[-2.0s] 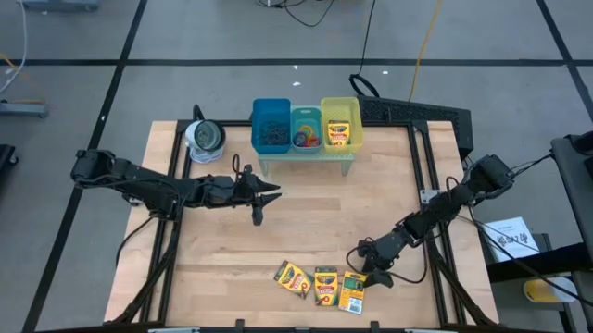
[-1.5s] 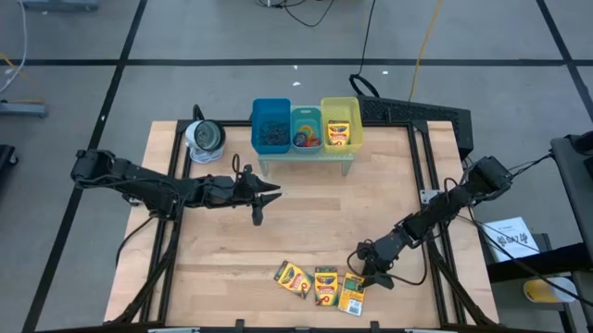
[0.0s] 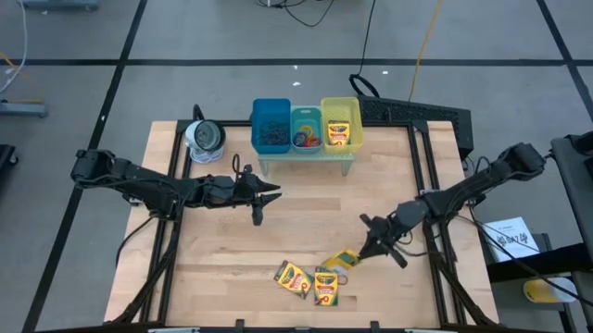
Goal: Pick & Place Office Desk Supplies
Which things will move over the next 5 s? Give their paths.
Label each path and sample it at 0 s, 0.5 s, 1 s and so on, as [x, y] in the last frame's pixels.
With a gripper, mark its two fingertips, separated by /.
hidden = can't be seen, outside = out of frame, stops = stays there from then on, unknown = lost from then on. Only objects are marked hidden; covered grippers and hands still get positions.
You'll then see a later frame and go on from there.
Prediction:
yellow crayon box: [340, 262] [338, 192] [340, 141] [347, 115] [340, 107] [341, 110] stops
robot's right gripper: [358, 258]/[358, 258] [351, 204]/[351, 204] [359, 134]/[359, 134] [350, 112]/[350, 112] [352, 103]/[352, 103] [353, 103]/[353, 103] [351, 106]/[351, 106] [350, 109]/[351, 108] [346, 114]/[349, 109] [348, 109]/[351, 105] [352, 95]/[357, 86]

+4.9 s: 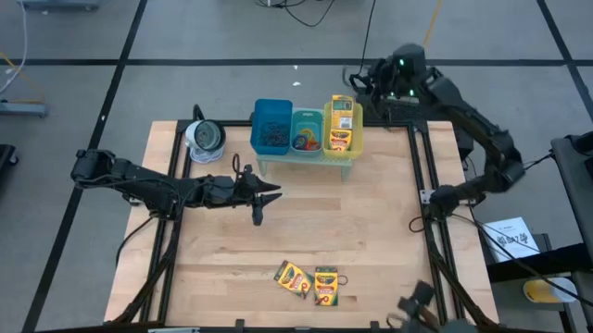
yellow crayon box: [342, 112] [342, 112] [342, 112] [342, 113] [342, 115] [342, 118] [343, 121] [343, 124] [340, 131] stops
robot's right gripper: [355, 91]/[359, 83] [350, 103]/[354, 95] [350, 103]/[351, 99] [349, 102]/[350, 100] [349, 96]/[349, 96] [349, 105]/[349, 105] [349, 108]/[349, 108] [351, 105]/[351, 105] [345, 118]/[345, 118] [349, 124]/[349, 124] [348, 125]/[349, 121]

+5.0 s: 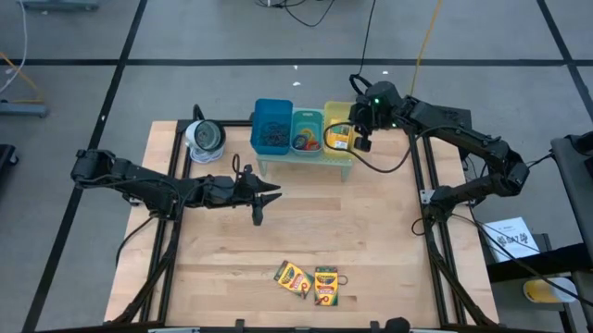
robot's left gripper: [281, 188]/[282, 194] [281, 188]/[282, 194] [281, 188]/[282, 194] [281, 188]/[282, 194] [281, 187]/[283, 192] [270, 236]/[271, 240] [271, 262]/[276, 271] [281, 264]/[286, 273] [283, 266]/[287, 274] [282, 266]/[284, 272] [293, 252]/[293, 257]
robot's right gripper: [348, 125]/[349, 121] [345, 126]/[348, 116] [347, 181]/[343, 171] [346, 219]/[341, 210] [350, 225]/[344, 216] stops

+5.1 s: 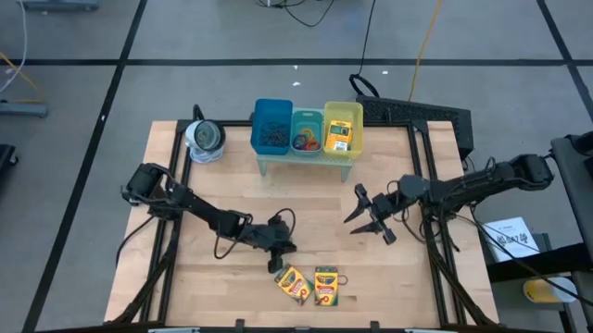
yellow crayon box: [326, 286] [326, 286] [325, 285] [315, 249] [312, 239] stops
yellow crayon box: [294, 284] [294, 284] [293, 284] [273, 276] [268, 274] stops
black elastic bands: [341, 280] hidden hidden [323, 256] [324, 256] [324, 256] [322, 250] [321, 222] [317, 209] [318, 212] [318, 214]
robot's left gripper: [296, 249]/[296, 252] [306, 238]/[306, 239] [295, 231]/[295, 231] [297, 231]/[296, 233] [299, 224]/[298, 227] [300, 218]/[300, 221] [300, 218]/[300, 221] [301, 202]/[302, 209] [309, 199]/[312, 220] [322, 200]/[323, 219] [326, 207]/[326, 220]
robot's right gripper: [349, 232]/[344, 223] [340, 262]/[336, 252] [336, 299]/[331, 291] [317, 255]/[315, 246] [335, 256]/[332, 247] [333, 254]/[330, 245] [331, 245]/[331, 245] [325, 220]/[325, 220] [319, 206]/[319, 206] [319, 208]/[319, 208] [318, 211]/[318, 211]

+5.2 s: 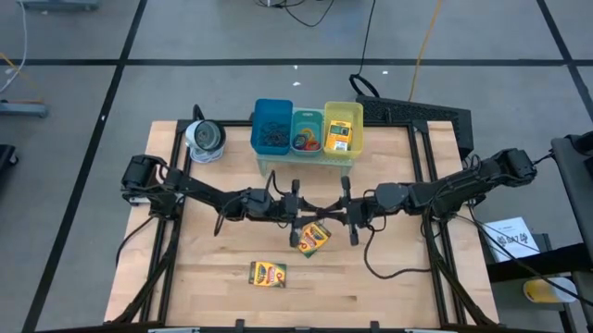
black elastic bands: [319, 215] [315, 208] [295, 174] [274, 137] stops
robot's left gripper: [326, 212]/[326, 217] [325, 208]/[325, 209] [296, 170]/[296, 171] [278, 121]/[279, 121] [278, 118]/[280, 119] [275, 119]/[285, 126] [274, 156]/[274, 170] [286, 215]/[284, 228] [295, 236]/[294, 248] [297, 255]/[298, 265] [306, 248]/[307, 259]
robot's right gripper: [318, 214]/[318, 214] [328, 205]/[328, 196] [353, 204]/[353, 189] [356, 203]/[355, 189] [355, 203]/[355, 190] [355, 203]/[355, 190] [355, 204]/[355, 190] [343, 213]/[343, 199] [335, 234]/[335, 221] [335, 237]/[334, 225] [334, 231]/[334, 219]

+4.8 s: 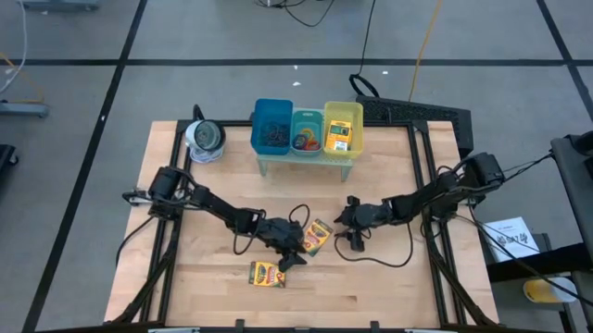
yellow crayon box: [315, 237] [316, 231] [315, 231] [317, 228] [319, 224] [321, 221] [330, 184] [340, 146] [344, 127] [341, 134] [339, 138]
robot's left gripper: [306, 253]/[306, 264] [305, 244]/[307, 255] [306, 243]/[306, 255] [306, 244]/[306, 256] [306, 248]/[305, 259] [306, 248]/[306, 260] [308, 245]/[307, 257] stops
robot's right gripper: [336, 233]/[336, 220] [329, 237]/[328, 225] [329, 234]/[328, 227] [327, 230]/[327, 229] [329, 225]/[329, 225] [333, 212]/[333, 212] [345, 176]/[345, 176] [359, 125]/[359, 125] [358, 122]/[358, 122] [357, 127]/[357, 127] [353, 121]/[355, 111]

